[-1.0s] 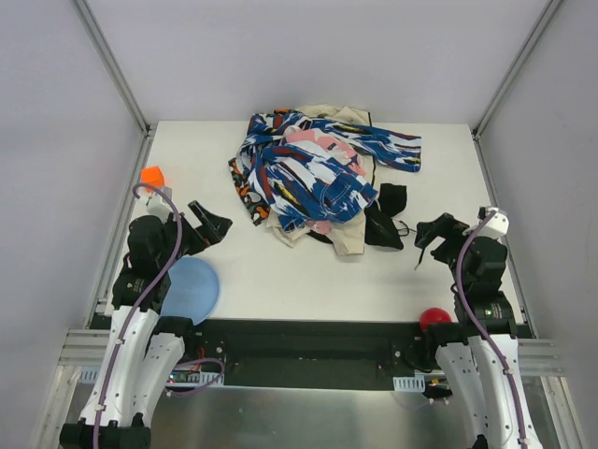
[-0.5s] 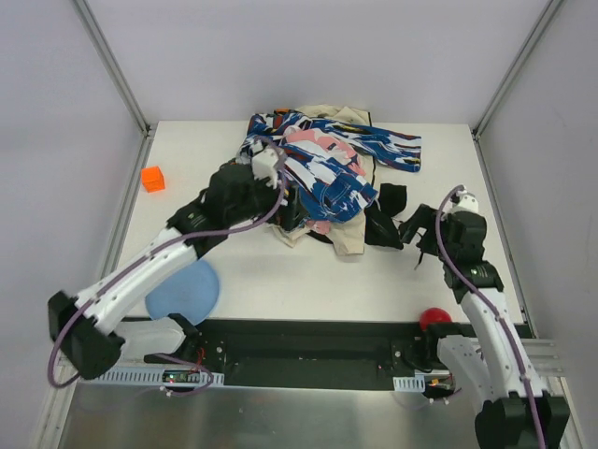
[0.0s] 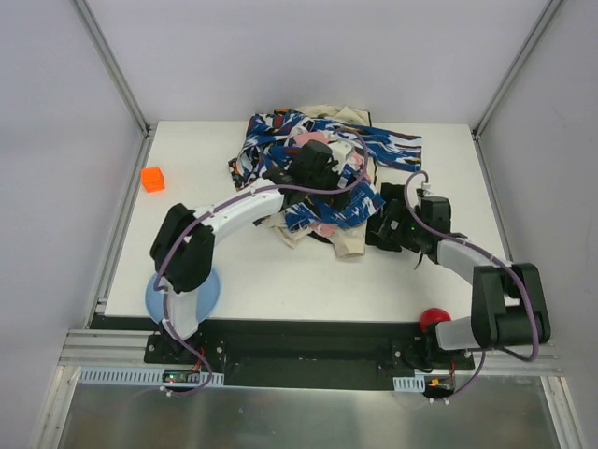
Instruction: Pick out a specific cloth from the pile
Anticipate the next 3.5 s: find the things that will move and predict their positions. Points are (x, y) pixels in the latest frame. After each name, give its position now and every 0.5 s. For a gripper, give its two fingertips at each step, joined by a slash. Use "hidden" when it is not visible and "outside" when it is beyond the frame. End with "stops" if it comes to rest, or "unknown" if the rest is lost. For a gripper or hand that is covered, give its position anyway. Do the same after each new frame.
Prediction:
black cloth: (376, 214) (376, 212) (438, 174) (500, 136) (465, 175) (448, 209) (442, 230) (443, 230)
blue patterned cloth: (323, 166) (325, 161) (320, 158) (315, 155) (313, 164) (309, 165) stops
beige cloth: (329, 183) (332, 181) (320, 184) (308, 187) stops
pink patterned cloth: (326, 175) (332, 172) (319, 171) (306, 169) stops
orange and black camouflage cloth: (254, 182) (255, 173) (248, 166) (241, 159) (239, 167) stops
left gripper: (342, 185)/(340, 208) (366, 176)/(357, 198) (348, 169)/(341, 192) (331, 163)/(325, 185) (305, 150)/(302, 177) (263, 184)/(270, 216) (229, 213)/(245, 244) (218, 214)/(239, 241)
right gripper: (379, 238)/(386, 214) (383, 227)/(386, 220) (444, 172)/(448, 165) (504, 117)/(509, 111) (481, 154)/(485, 146) (454, 204)/(460, 193) (444, 222)/(457, 212) (453, 203)/(475, 197)

